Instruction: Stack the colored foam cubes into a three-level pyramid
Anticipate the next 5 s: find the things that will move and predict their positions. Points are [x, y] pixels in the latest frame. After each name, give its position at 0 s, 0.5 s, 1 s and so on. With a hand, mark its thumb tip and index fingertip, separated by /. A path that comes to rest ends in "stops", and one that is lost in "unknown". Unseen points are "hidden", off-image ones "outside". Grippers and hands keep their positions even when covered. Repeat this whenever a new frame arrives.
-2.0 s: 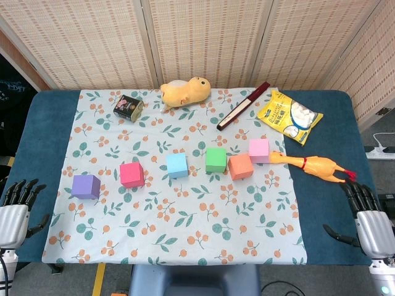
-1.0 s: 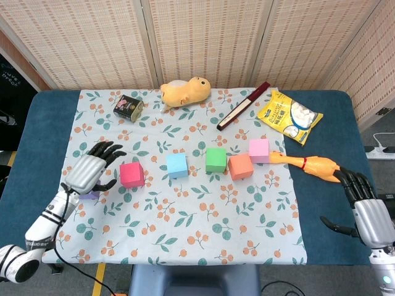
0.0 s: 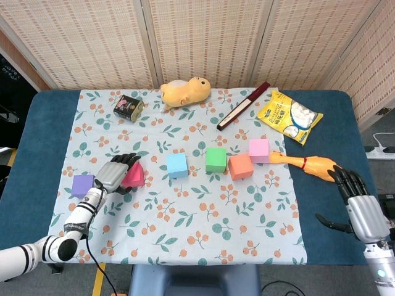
red foam cube: [132, 175] [132, 175] [133, 171] [148, 165] [155, 165] [157, 165] [157, 165] [158, 166] stops
left robot hand: [131, 188]/[141, 157] [132, 185]/[140, 157] [132, 180]/[141, 156] [145, 174]/[155, 150] [153, 174]/[163, 150] [156, 174]/[165, 150] [157, 175]/[166, 150] [157, 175]/[167, 151] stops
right robot hand: [315, 215]/[328, 170] [317, 215]/[329, 170] [317, 215]/[330, 172] [318, 216]/[332, 172] [320, 215]/[334, 173] [322, 216]/[335, 173] stops

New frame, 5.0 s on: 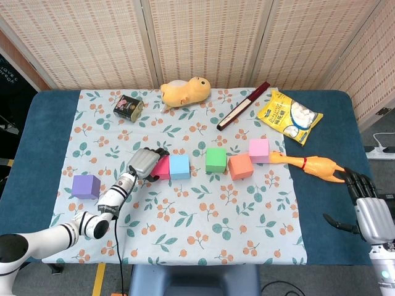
green foam cube: [216, 160] [216, 160] [216, 160] [216, 160] [216, 160] [216, 160] [216, 160] [216, 160] [214, 161] [209, 163] [204, 166]
left robot hand: [159, 177]/[169, 153] [160, 177]/[170, 153] [160, 178]/[172, 153] [159, 179]/[172, 152] [140, 171]/[149, 139] [102, 182]/[108, 150] [95, 197]/[100, 165] [94, 200]/[98, 167] stops
right robot hand: [323, 215]/[338, 173] [325, 215]/[339, 173] [325, 215]/[340, 173] [325, 215]/[340, 173] [315, 211]/[325, 167] [265, 195]/[259, 152] [217, 174]/[207, 138] [213, 170]/[204, 139] [213, 171]/[205, 145] [208, 173]/[200, 149] [203, 176]/[195, 152]

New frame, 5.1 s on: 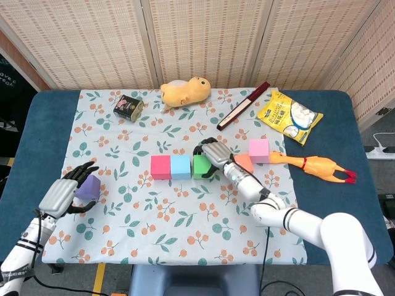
right robot hand: [202, 176]/[194, 153] [200, 176]/[191, 153] [199, 175]/[190, 153] [197, 175]/[189, 152] [197, 175]/[187, 151] [196, 176]/[185, 147] [203, 177]/[191, 141] [217, 179]/[203, 142] [219, 187]/[205, 151] [215, 190]/[201, 154] [217, 186]/[204, 150]

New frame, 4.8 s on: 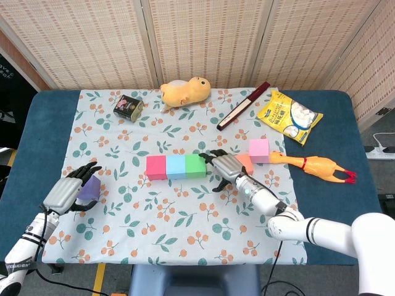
purple foam cube: [86, 187] [86, 187] [86, 187] [86, 187] [107, 170] [134, 157] [158, 156] [162, 160] stops
left robot hand: [97, 201]/[102, 167] [94, 200]/[101, 167] [85, 200]/[94, 170] [85, 200]/[91, 173] [106, 181]/[111, 155] [133, 168]/[137, 142] [158, 166]/[163, 140] [163, 169]/[169, 143] stops
right robot hand: [212, 190]/[199, 155] [225, 181]/[213, 143] [260, 175]/[252, 130] [270, 179]/[265, 134] [283, 190]/[280, 144] [293, 197]/[291, 151] [295, 200]/[294, 154] stops

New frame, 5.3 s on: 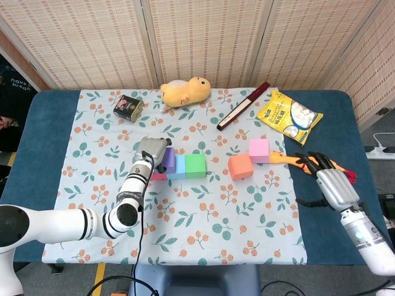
orange foam cube: [241, 166] [241, 166] [241, 166] [241, 166] [241, 166] [241, 166] [241, 166] [241, 166] [239, 165] [232, 162] [213, 160]
left robot hand: [165, 169]/[171, 144] [166, 169]/[172, 142] [166, 171]/[172, 139] [166, 171]/[173, 138] [158, 161]/[163, 124] [114, 173]/[115, 137] [92, 184]/[91, 149] [90, 187]/[88, 152] [90, 189]/[88, 154] [91, 193]/[92, 159] [93, 197]/[96, 163]
right robot hand: [296, 200]/[295, 154] [296, 200]/[296, 154] [296, 200]/[296, 154] [296, 200]/[297, 153] [293, 198]/[291, 151] [266, 191]/[256, 150] [251, 183]/[236, 150] [247, 178]/[233, 152] [245, 176]/[233, 152] [239, 172]/[228, 148] [219, 171]/[209, 145]

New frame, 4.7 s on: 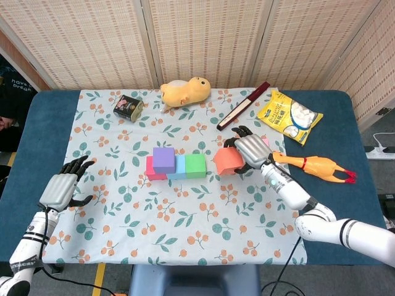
orange foam cube: [228, 160] [203, 160] [193, 160] [186, 158] stops
right robot hand: [235, 171]/[225, 146] [209, 171]/[198, 145] [199, 170]/[188, 144] [193, 168]/[181, 143] [190, 168]/[180, 143] [190, 168]/[180, 143] [190, 169]/[180, 144] [189, 169]/[180, 143] [189, 170]/[177, 138] [189, 168]/[178, 133] [201, 173]/[189, 136]

